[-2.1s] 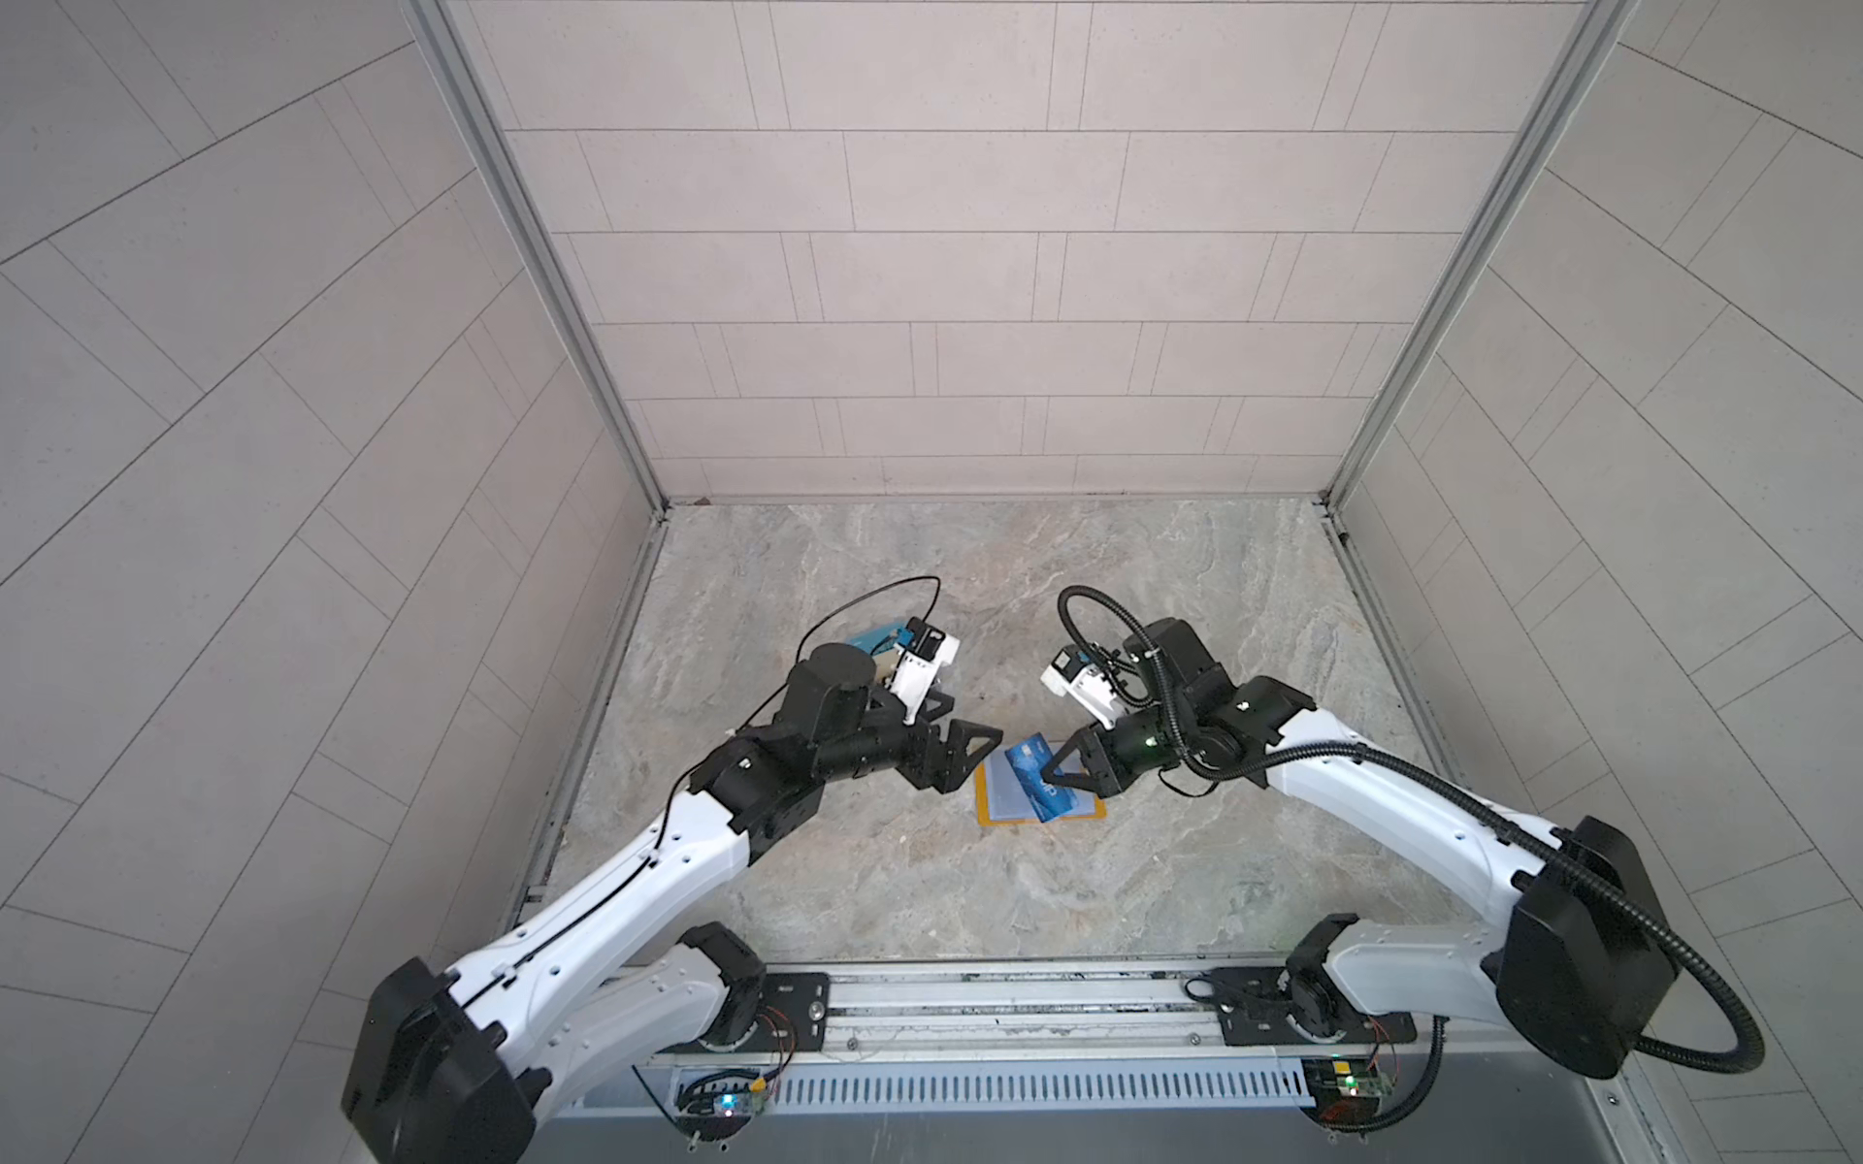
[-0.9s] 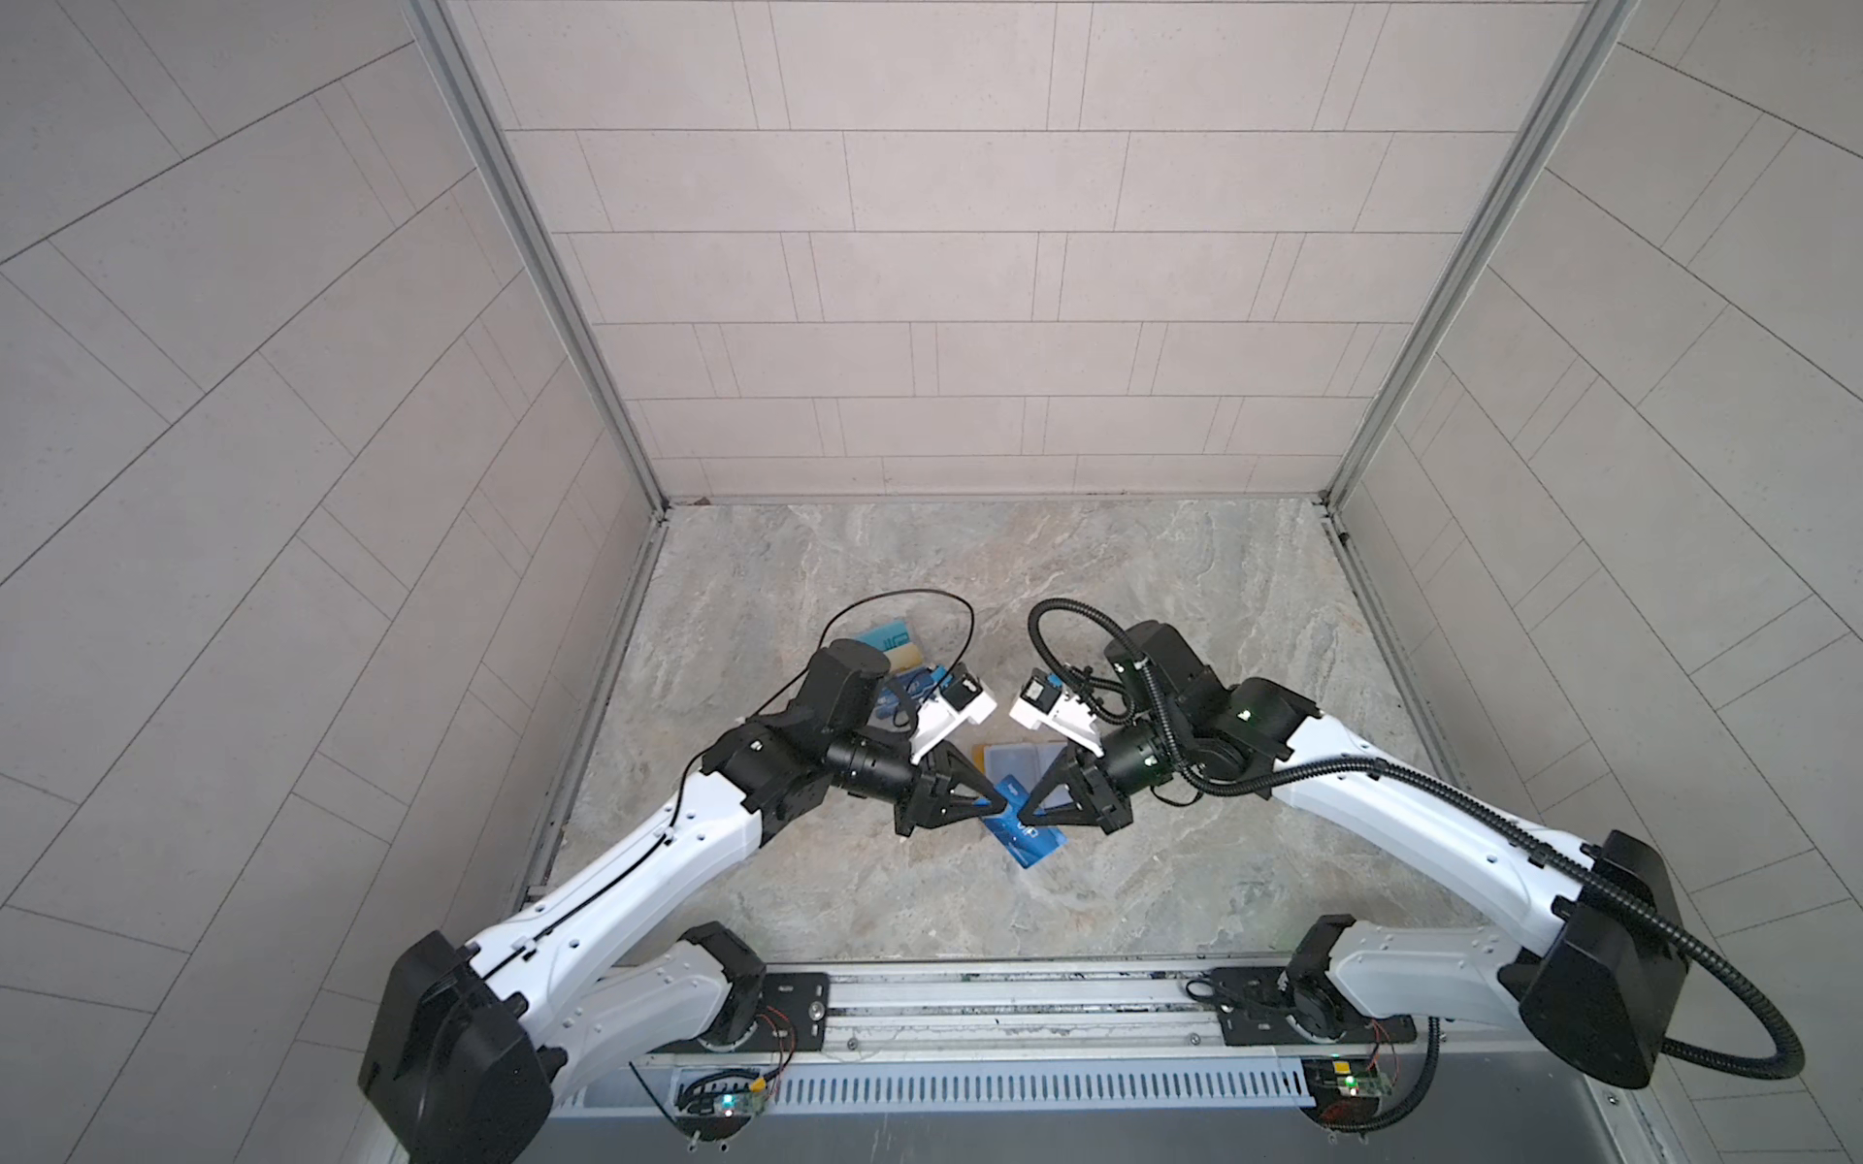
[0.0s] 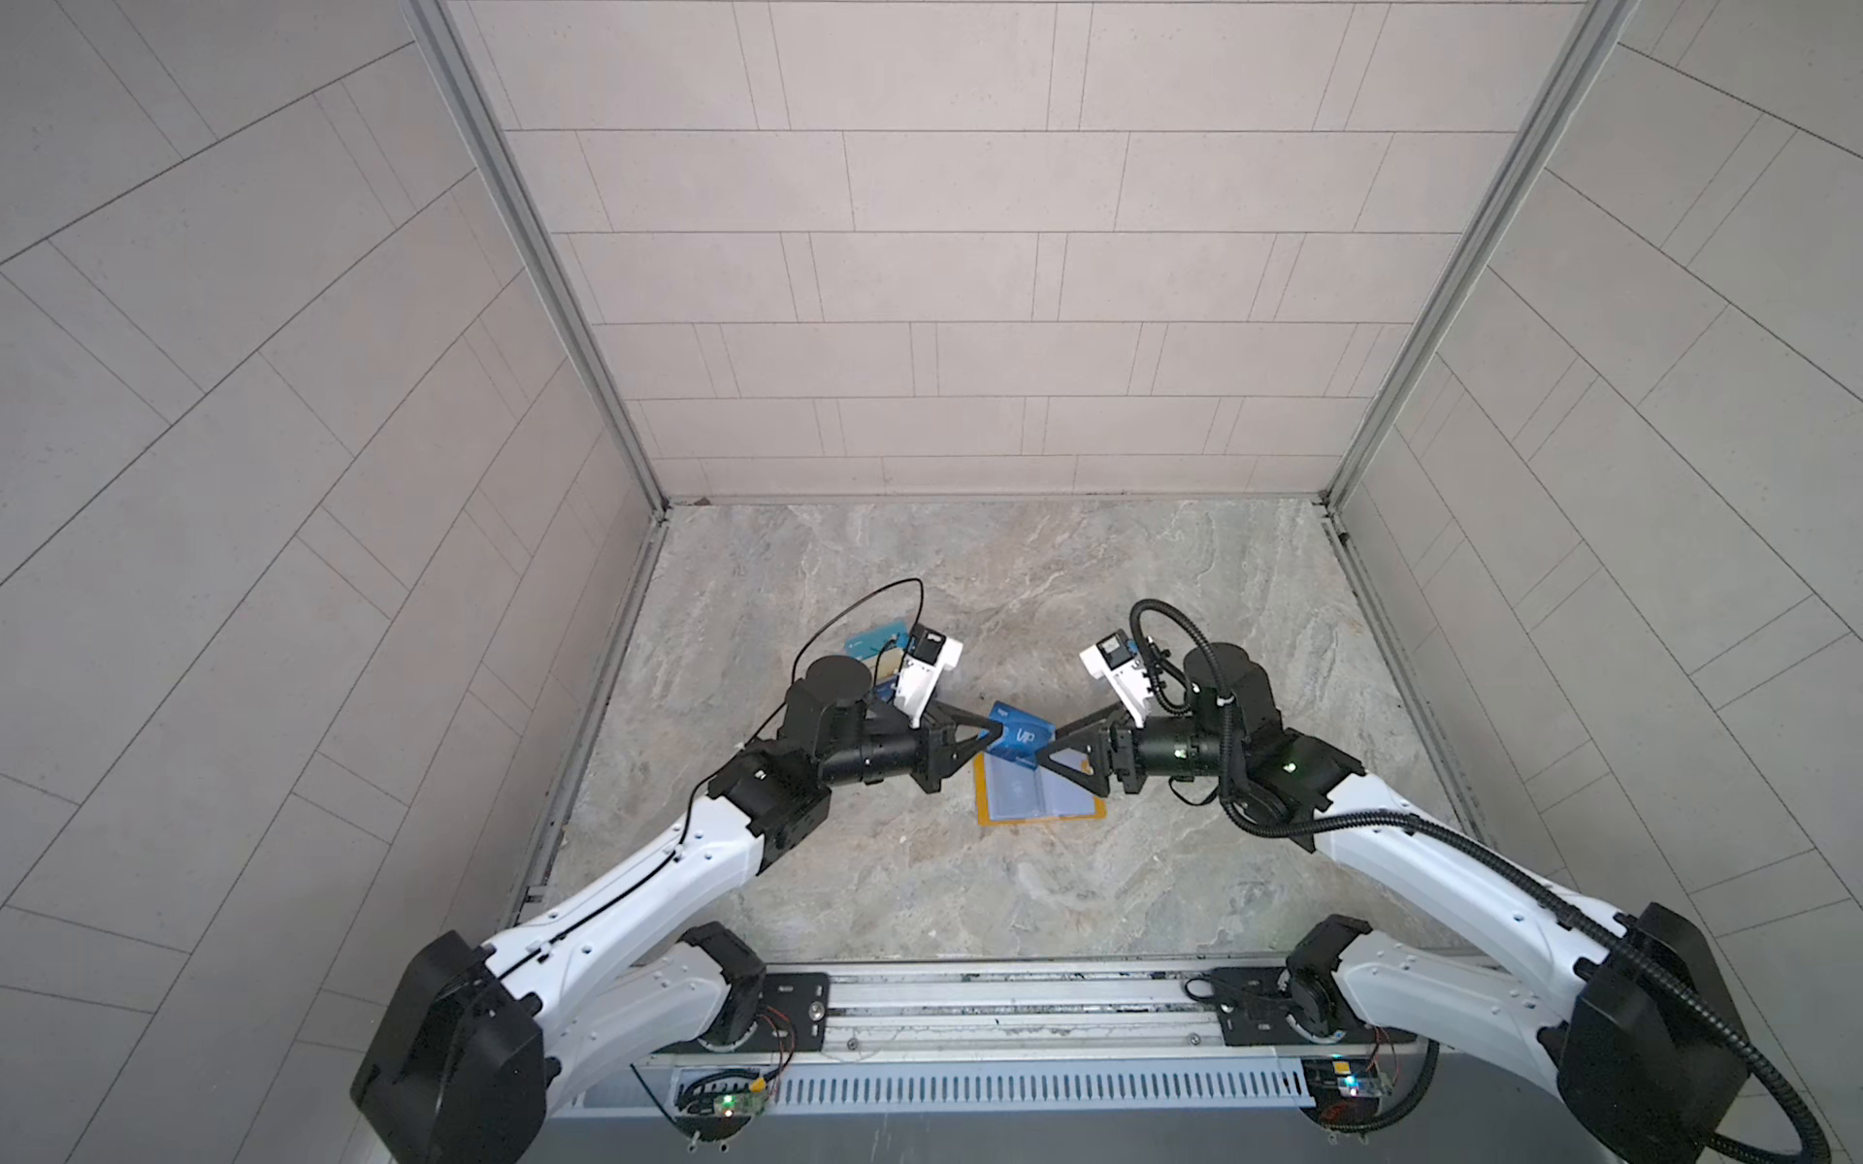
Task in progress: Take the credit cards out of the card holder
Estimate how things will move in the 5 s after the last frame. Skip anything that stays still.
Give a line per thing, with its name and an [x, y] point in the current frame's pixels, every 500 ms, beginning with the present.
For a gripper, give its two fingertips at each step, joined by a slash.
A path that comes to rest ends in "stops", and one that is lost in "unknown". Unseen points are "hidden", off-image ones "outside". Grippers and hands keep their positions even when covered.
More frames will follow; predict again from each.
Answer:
blue VIP card: [1019, 736] [1007, 678] [1013, 666] [1011, 666] [1012, 666] [1006, 717] [998, 780] [987, 800] [984, 800] [961, 763] [918, 696]
left gripper: [1004, 730]/[1001, 725] [990, 681]/[984, 675] [993, 672]/[987, 666] [993, 672]/[987, 666] [996, 681]/[984, 671] [993, 728]/[976, 709] [987, 780]/[969, 751] [984, 797]/[978, 786] [984, 794]/[981, 789] [962, 764]/[958, 758] [922, 708]/[916, 702]
right gripper: [1033, 757]/[1054, 733] [1030, 713]/[1048, 698] [1028, 693]/[1042, 684] [1028, 689]/[1037, 682] [1029, 687]/[1035, 681] [1027, 733]/[1031, 727] [1022, 792]/[1025, 786] [1019, 803]/[1022, 797] [1016, 803]/[1019, 797] [1024, 785]/[1039, 761] [1044, 757]/[1067, 736]

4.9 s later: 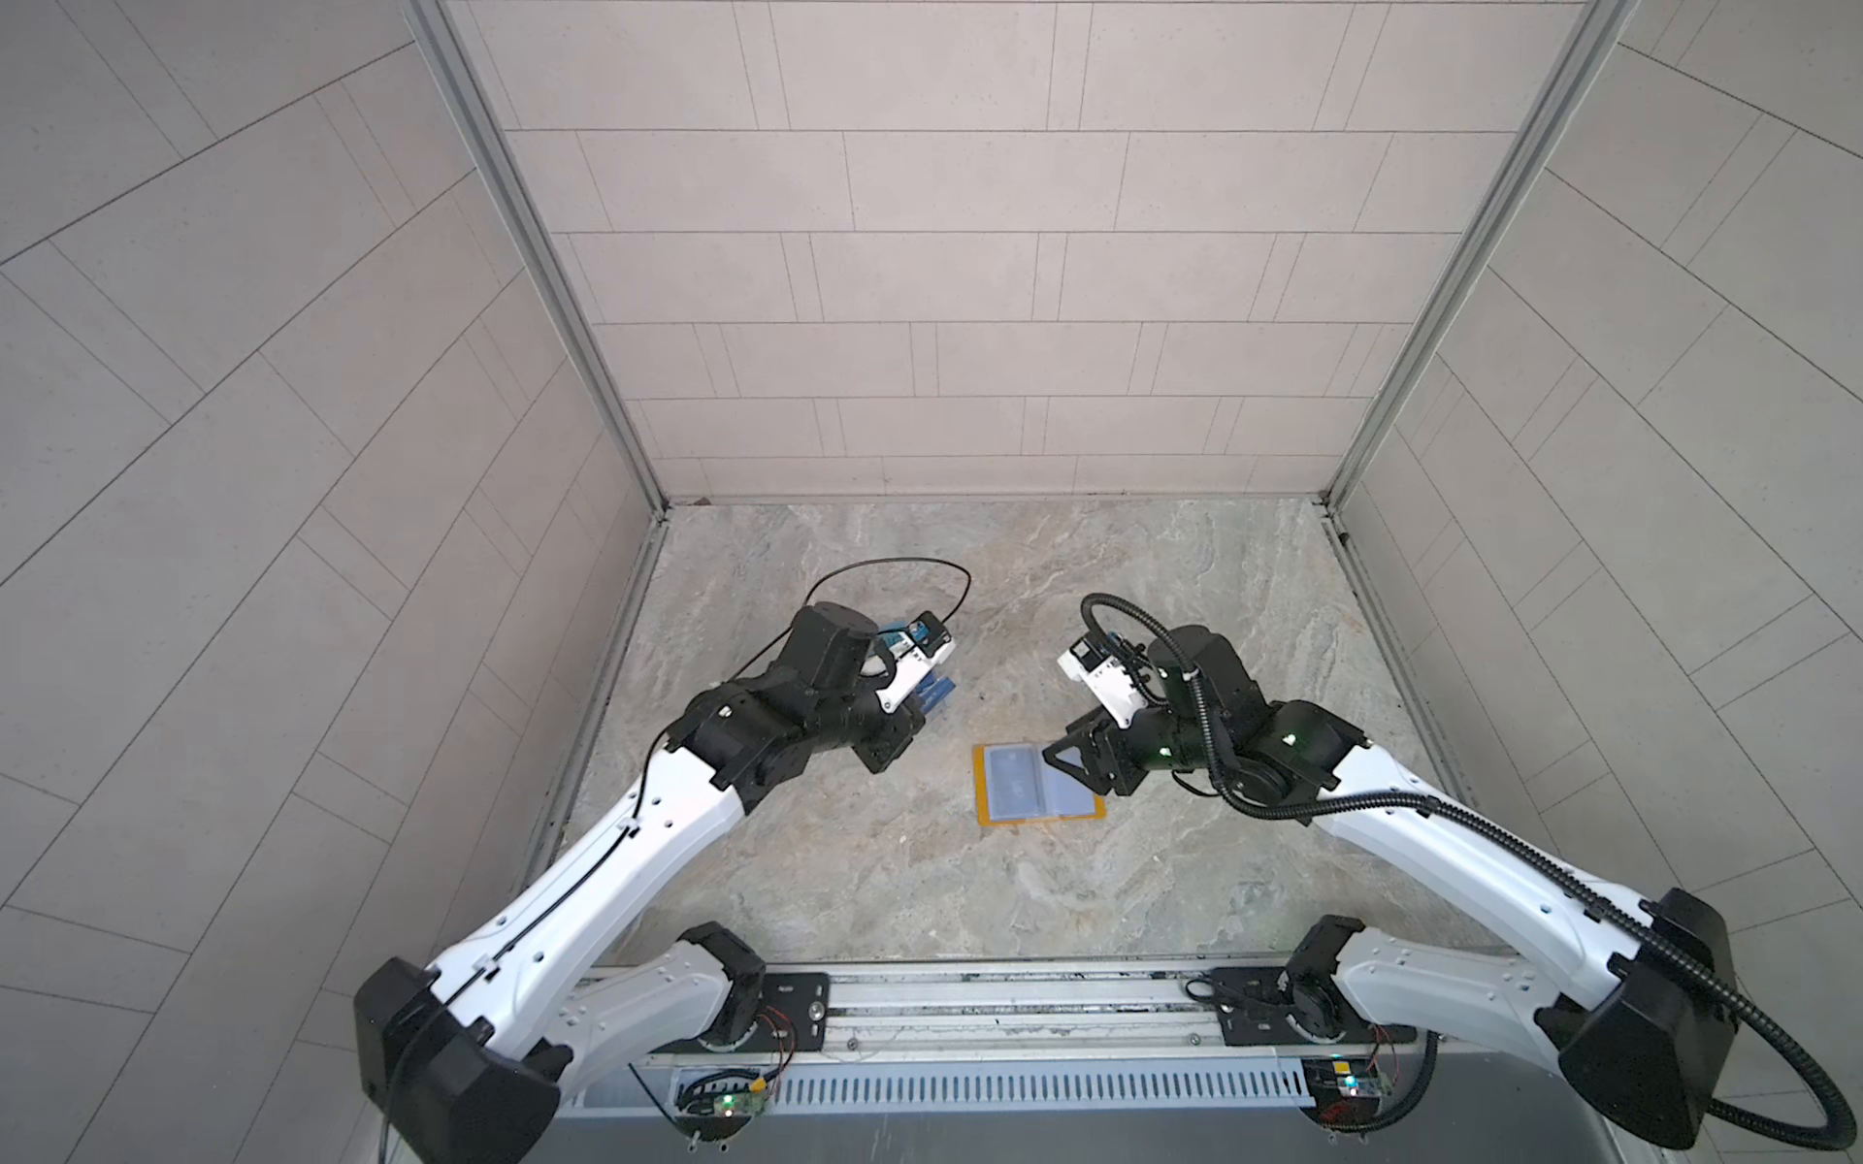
left gripper: [923, 713]/[917, 707] [917, 690]/[911, 684] [905, 682]/[899, 676] [905, 687]/[899, 682] [907, 690]/[899, 682] [913, 692]/[899, 676] [909, 686]/[895, 670] [899, 670]/[882, 658] [871, 706]/[851, 697] stops
right gripper: [1042, 757]/[1065, 736] [1050, 757]/[1073, 737] [1060, 760]/[1080, 742] [1062, 762]/[1082, 744] [1062, 762]/[1083, 745] [1065, 762]/[1085, 745] [1070, 760]/[1088, 745] [1076, 764]/[1093, 750] [1028, 791]/[1041, 772] [995, 807]/[1004, 784] [990, 807]/[998, 786]

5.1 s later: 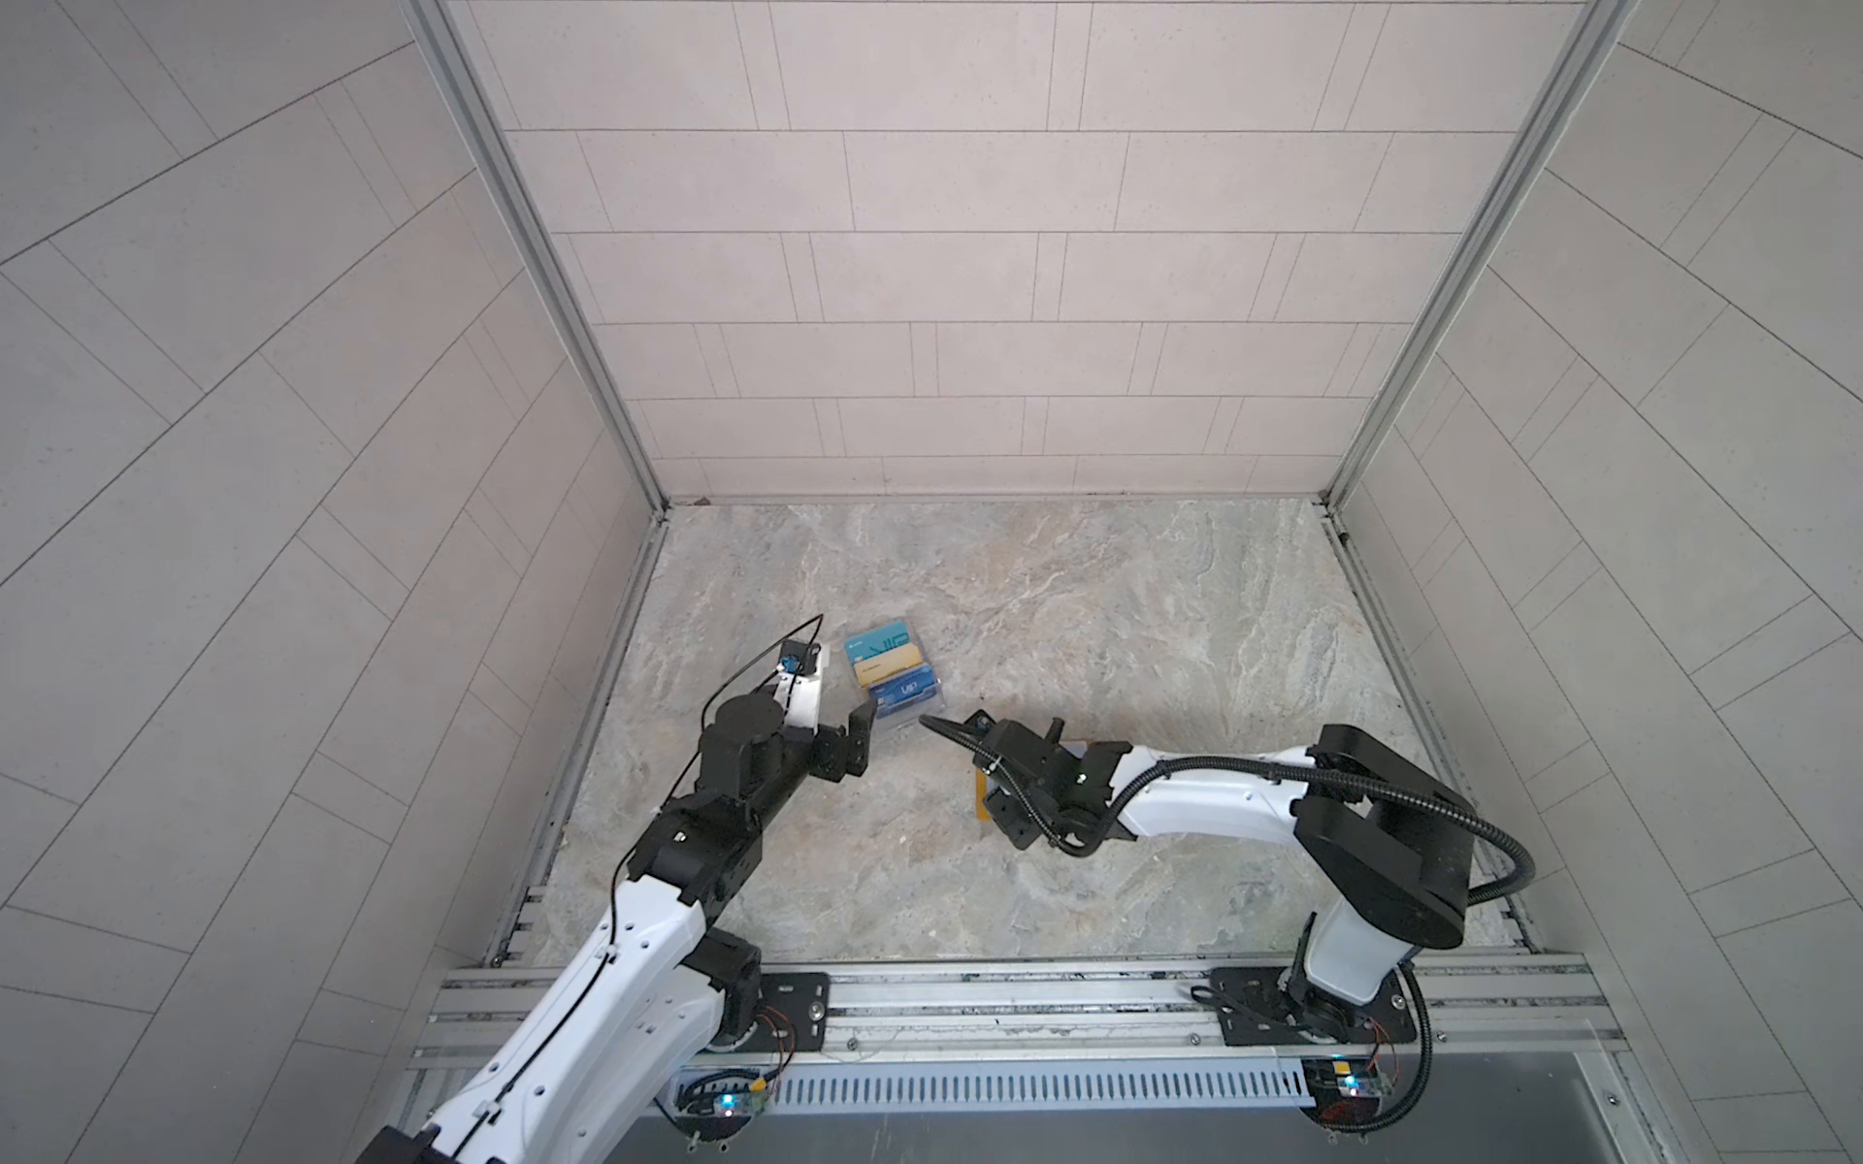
left gripper: [876, 707]/[853, 707] [876, 710]/[853, 710] [880, 711]/[856, 711] [883, 714]/[859, 713] [889, 718]/[865, 715] [918, 736]/[895, 731] [970, 760]/[949, 752] [1007, 772]/[991, 767] [1007, 783]/[996, 777] stops
right gripper: [990, 806]/[998, 786] [990, 804]/[998, 786] [984, 794]/[993, 780] [984, 792]/[993, 780] [990, 794]/[998, 783] [1008, 794]/[1016, 783] [1031, 793]/[1040, 782] [1052, 791]/[1061, 779] [1071, 789]/[1080, 777] [1079, 768]/[1085, 756] [1062, 765]/[1068, 751]

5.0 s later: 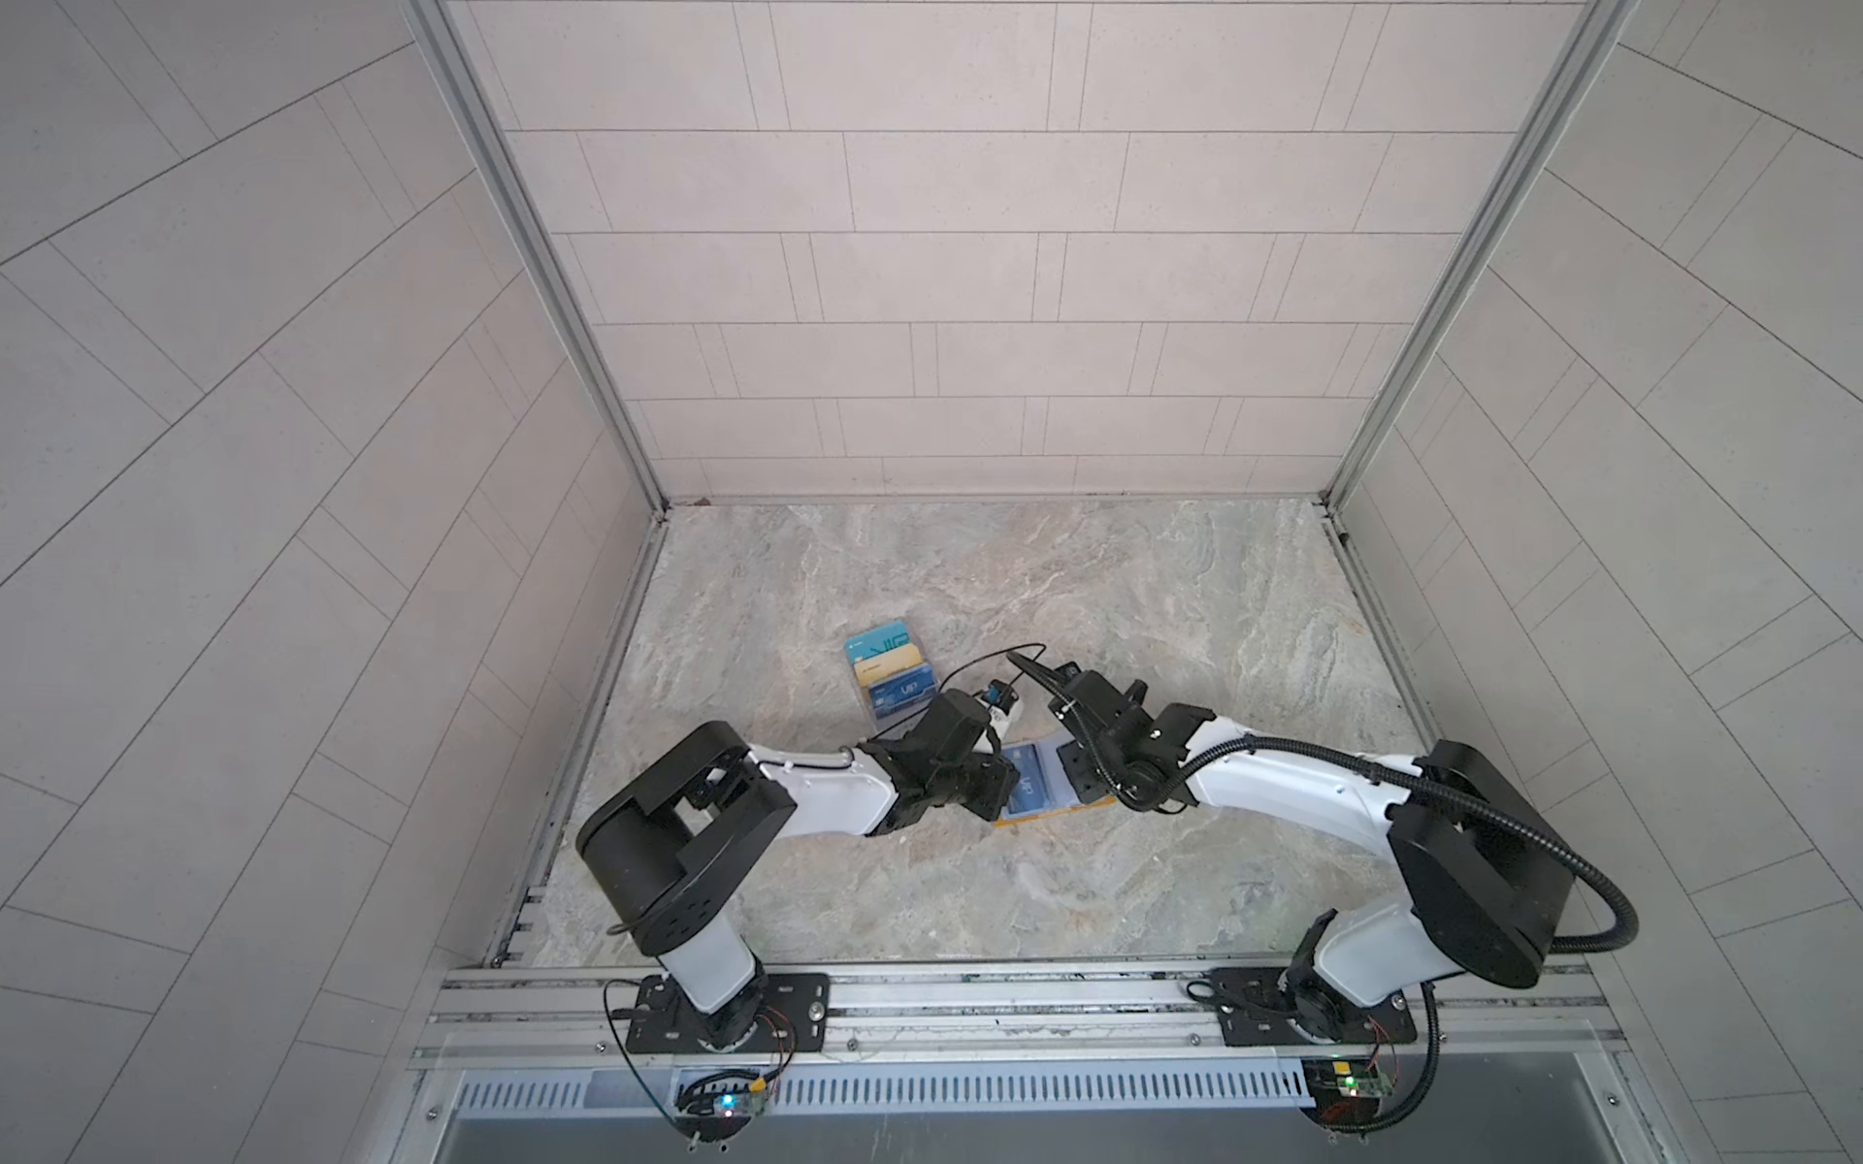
right gripper: [1062, 765]/[1068, 751] [1062, 762]/[1068, 748] [1064, 759]/[1071, 743] [1063, 759]/[1072, 741] [1049, 773]/[1056, 756] [1037, 782]/[1043, 765] [1032, 780]/[1038, 765] [1029, 778]/[1035, 765] [1026, 773]/[1032, 763] [1020, 774]/[1026, 766] [1012, 779]/[1018, 772]

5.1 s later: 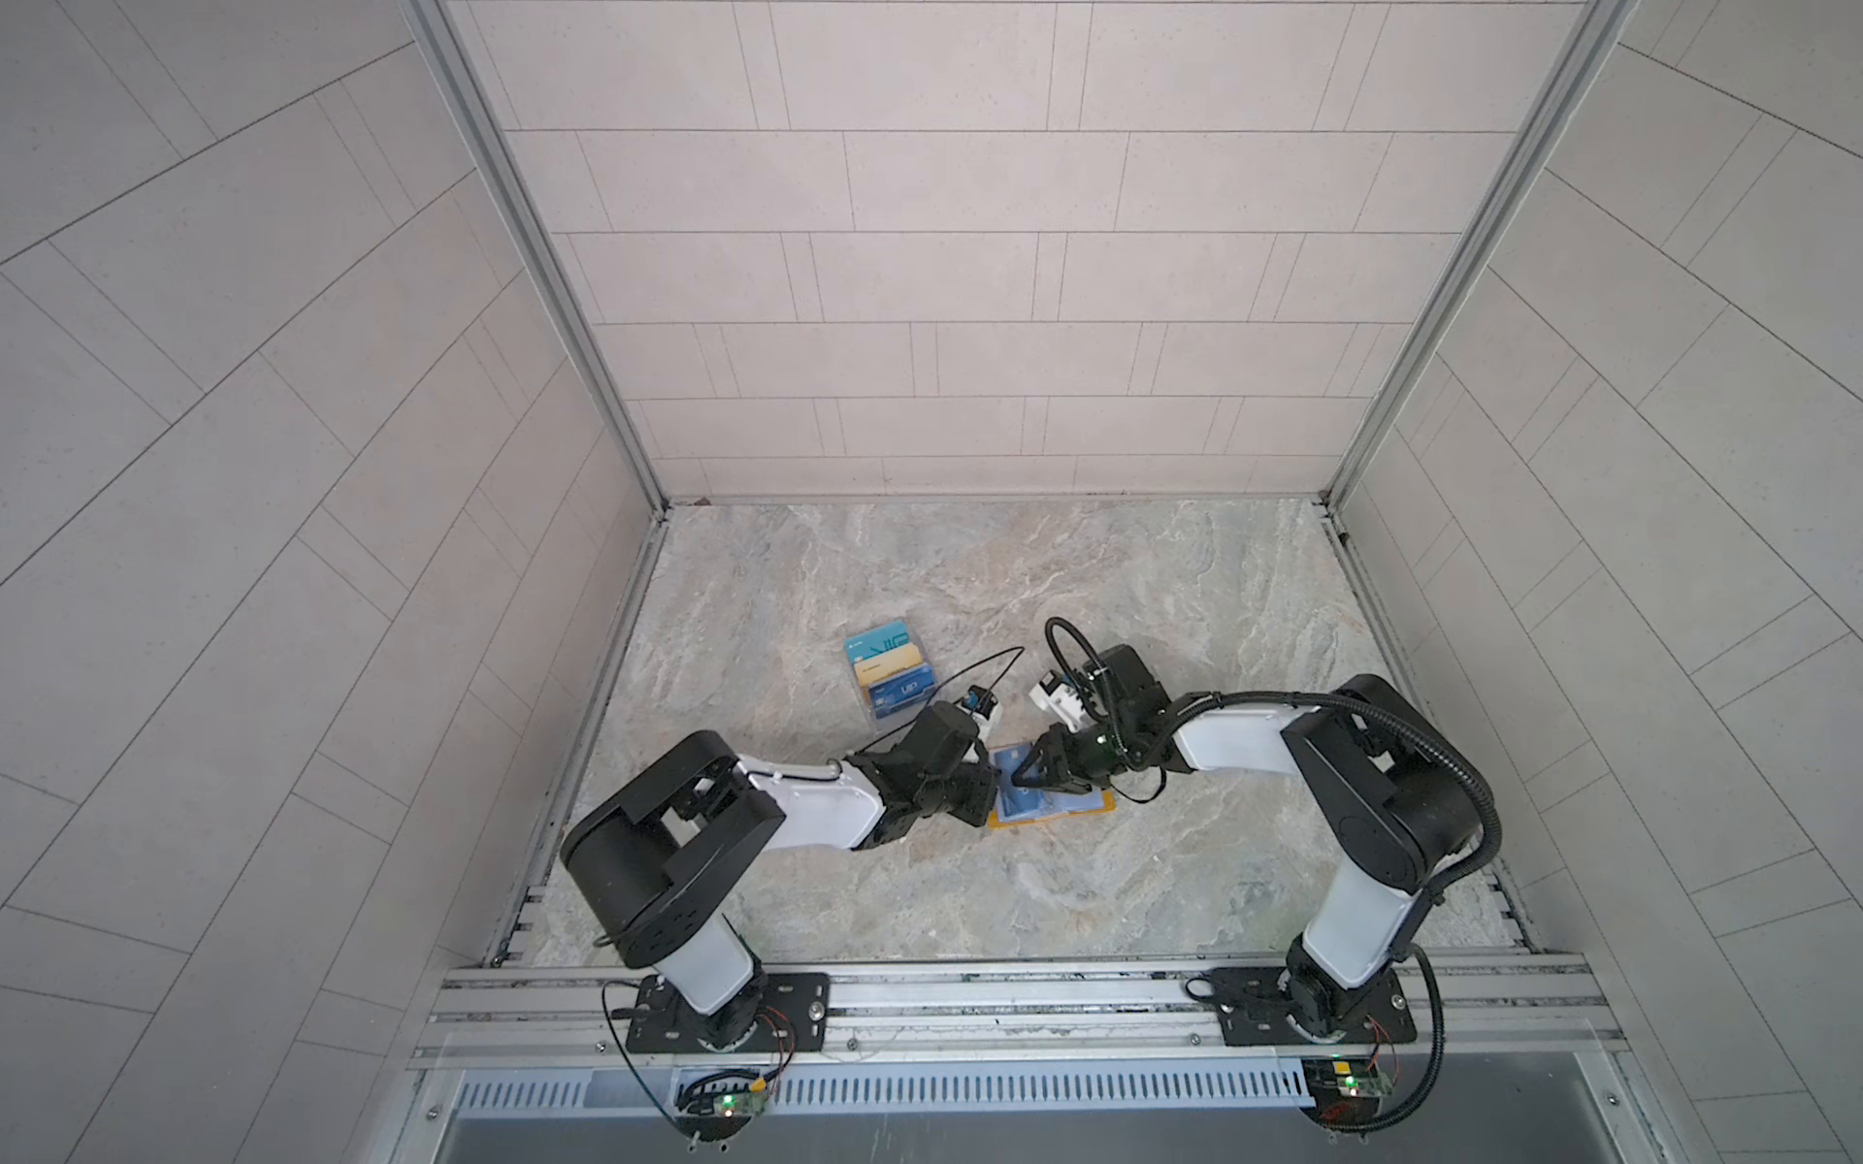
second blue VIP card: [1019, 780] [1019, 777] [1033, 767] [1046, 761] [1062, 760] [1058, 769] [1033, 789] [1022, 802] [1022, 809] [1027, 782] [1022, 736]
left gripper: [993, 797]/[984, 792] [993, 797]/[984, 792] [995, 797]/[986, 792] [996, 797]/[987, 792] [1008, 783]/[994, 778] [1011, 759]/[991, 751] [1002, 741]/[980, 727] [1005, 776]/[992, 758] [1007, 799]/[1004, 792] [1015, 776]/[1012, 770] [1005, 738]/[1001, 732]
right gripper: [1010, 780]/[1016, 774] [1010, 774]/[1016, 768] [1025, 767]/[1030, 761] [1039, 763]/[1045, 757] [1058, 762]/[1062, 757] [1057, 772]/[1059, 766] [1032, 792]/[1035, 786] [1016, 805]/[1019, 799] [1016, 814]/[1019, 808] [1021, 801]/[1035, 779] [1040, 762]/[1061, 739]

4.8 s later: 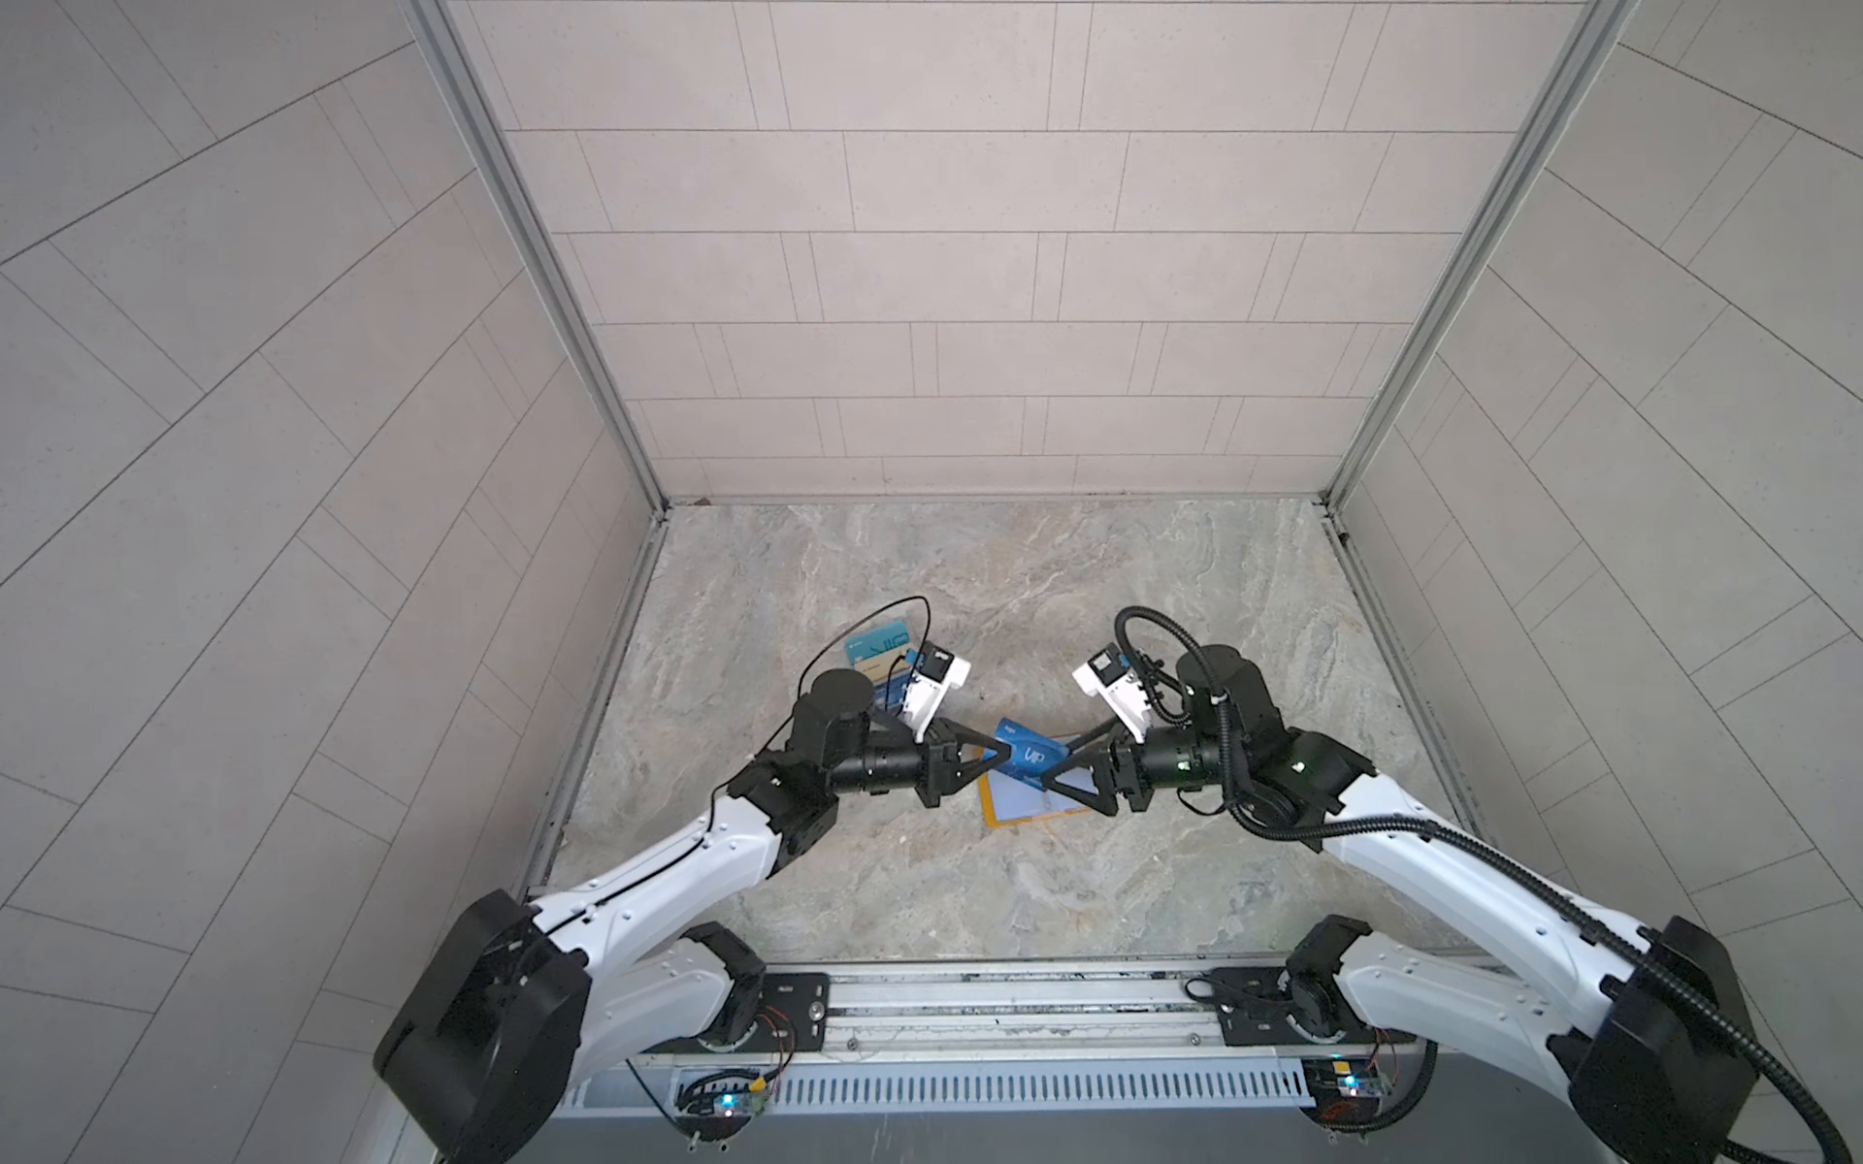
second blue VIP card: [1028, 754] [1013, 710] [1007, 693] [1010, 686] [1007, 685] [1000, 740] [991, 767] [982, 763] [964, 736] [911, 690] [902, 690]
left gripper: [1010, 751]/[1007, 745] [998, 719]/[993, 713] [993, 701]/[987, 695] [997, 700]/[989, 693] [1008, 723]/[974, 705] [988, 753]/[963, 722] [991, 781]/[982, 770] [980, 774]/[975, 766] [961, 745]/[955, 739] [911, 695]/[905, 690] [902, 687]/[897, 681]
right gripper: [1042, 780]/[1065, 751] [1036, 736]/[1054, 722] [1042, 704]/[1054, 693] [1036, 704]/[1042, 698] [1033, 702]/[1039, 696] [1029, 744]/[1032, 739] [1021, 766]/[1025, 758] [1016, 769]/[1025, 749] [1013, 760]/[1030, 730] [1051, 727]/[1074, 710] [1080, 719]/[1100, 704]

